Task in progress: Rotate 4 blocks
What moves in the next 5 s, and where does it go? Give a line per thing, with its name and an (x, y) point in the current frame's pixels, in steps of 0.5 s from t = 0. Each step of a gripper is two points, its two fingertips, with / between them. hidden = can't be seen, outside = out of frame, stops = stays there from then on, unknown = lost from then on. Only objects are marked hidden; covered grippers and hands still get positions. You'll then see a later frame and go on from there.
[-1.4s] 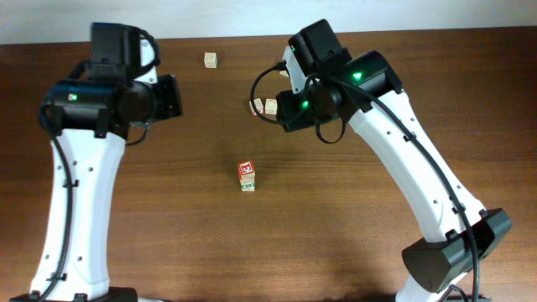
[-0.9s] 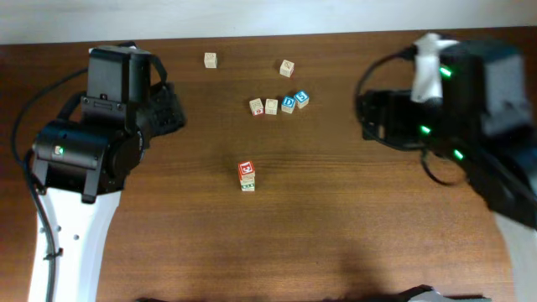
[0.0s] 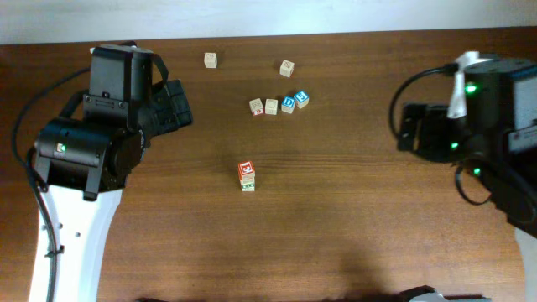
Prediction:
robot's left gripper: (121, 111)/(176, 96) (121, 111)/(176, 96) (121, 111)/(176, 96) (121, 111)/(176, 96) (121, 111)/(176, 96) (121, 111)/(176, 96) (64, 138)/(120, 114) (99, 182)/(153, 175) (125, 186)/(175, 188) (132, 189)/(179, 193) (132, 189)/(179, 193)
robot's right gripper: (403, 113)/(465, 115) (406, 121)/(462, 121) (402, 160)/(452, 162) (390, 174)/(437, 174) (382, 181)/(426, 180) stops

